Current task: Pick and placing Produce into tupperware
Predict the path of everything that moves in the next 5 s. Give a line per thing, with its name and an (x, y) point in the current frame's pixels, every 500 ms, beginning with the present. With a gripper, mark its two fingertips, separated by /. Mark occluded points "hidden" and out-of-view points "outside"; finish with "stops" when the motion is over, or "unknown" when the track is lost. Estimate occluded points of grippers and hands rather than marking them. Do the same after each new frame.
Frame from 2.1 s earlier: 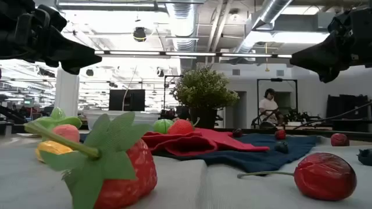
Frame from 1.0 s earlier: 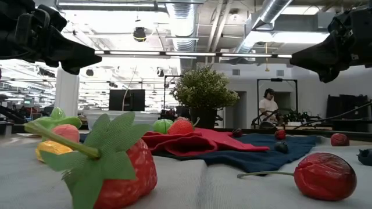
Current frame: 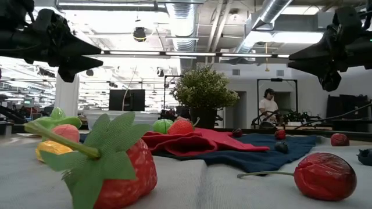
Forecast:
robot's left gripper: (103, 63)/(101, 53) (103, 65)/(101, 52) (104, 60)/(102, 48) (108, 54)/(103, 43) (120, 53)/(115, 42) (122, 55)/(118, 44) (122, 55)/(118, 45) (122, 56)/(119, 46) stops
robot's right gripper: (289, 59)/(288, 66) (292, 55)/(290, 62) (301, 25)/(295, 33) (310, 88)/(302, 91) outside outside outside outside (364, 129)/(355, 130) outside outside

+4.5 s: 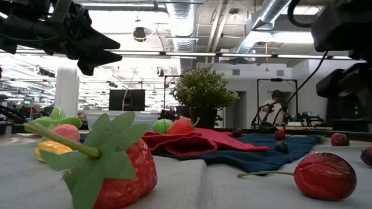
red cherry: (370, 156) (370, 156) (370, 156) (370, 156) (364, 151) (272, 103) (205, 64) (169, 38) (162, 34) stops
robot's left gripper: (122, 57)/(120, 48) (122, 58)/(121, 48) (122, 58)/(121, 48) (122, 58)/(121, 48) (122, 57)/(121, 48) (122, 57)/(121, 48) (121, 55)/(115, 44) (131, 50)/(124, 39) (160, 48)/(156, 37) (164, 42)/(159, 30) (164, 40)/(160, 31)
robot's right gripper: outside outside outside outside outside (293, 98)/(292, 98) (198, 63)/(198, 63) (179, 42)/(179, 42) (177, 43)/(177, 43) stops

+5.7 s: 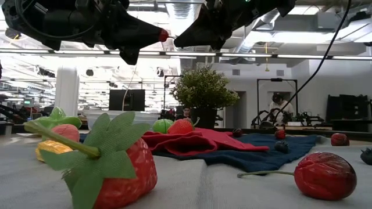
red cherry: (162, 35) (163, 37) (162, 48) (153, 71) (137, 99) hidden hidden hidden hidden hidden hidden
robot's left gripper: (163, 37)/(162, 34) (163, 38)/(163, 36) (163, 46)/(163, 45) (155, 70)/(156, 70) (137, 99)/(139, 98) (130, 107)/(136, 105) (143, 94)/(150, 90) (159, 29)/(154, 17) (165, 6)/outside stops
robot's right gripper: (176, 43)/(176, 44) (176, 42)/(176, 44) (183, 52)/(183, 54) (198, 61)/(196, 65) (202, 57)/(200, 60) (202, 57)/(200, 60) (209, 62)/(206, 64) outside/(260, 1) (306, 39)/(297, 49) (347, 96)/(341, 104) (351, 127)/(346, 129)

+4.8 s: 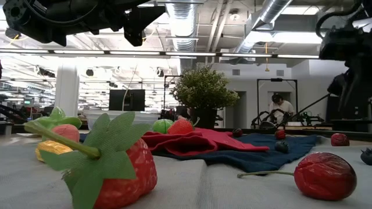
red cherry: (340, 140) (340, 140) (340, 140) (340, 140) (333, 140) (326, 140) (322, 139) stops
robot's right gripper: (349, 109)/(344, 113) (354, 146)/(348, 145) (355, 147)/(347, 146) (356, 144)/(347, 144) (347, 143)/(339, 143) (347, 151)/(339, 150) (347, 142)/(344, 142) (350, 141)/(344, 141) (349, 140)/(344, 140) (343, 140)/(338, 140) (340, 139)/(339, 139)

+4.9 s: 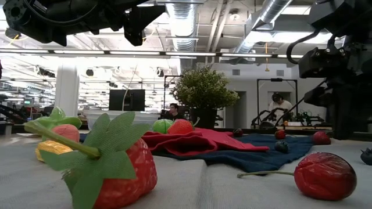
red cherry: (321, 138) (313, 135) (264, 83) (234, 63) (204, 42) (192, 33) (192, 32) (194, 32) (194, 32) (193, 34) (168, 67)
robot's left gripper: (165, 7)/outside (165, 7)/outside (166, 11)/outside (166, 16)/(163, 3) (178, 25)/(176, 14) (197, 34)/(197, 24) (196, 38)/(197, 28) (196, 35)/(197, 29) (196, 34)/(197, 30) (196, 37)/(196, 33) (169, 72)/(172, 72)
robot's right gripper: (341, 139)/(338, 139) (330, 132)/(329, 132) (280, 84)/(279, 84) (230, 35)/(230, 35) (207, 39)/(207, 39) (207, 40)/(207, 40) (208, 37)/(208, 37) (208, 37)/(208, 37) (206, 34)/(206, 35) (214, 47)/(214, 49) (224, 61)/(222, 65)

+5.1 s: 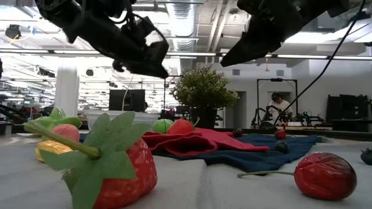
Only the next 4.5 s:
robot's left gripper: (163, 76)/(166, 77) (139, 107)/(143, 107) (129, 115)/(137, 115) (137, 110)/(150, 110) (165, 88)/(176, 84) (177, 88)/(188, 80) (178, 92)/(190, 85) (196, 100)/(207, 94) (191, 118)/(203, 116) (191, 121)/(203, 118)
robot's right gripper: (224, 61)/(222, 65) (225, 59)/(223, 62) (224, 53)/(221, 57) (230, 61)/(226, 64) (235, 78)/(230, 78) (238, 68)/(233, 69) (246, 51)/(240, 54) stops

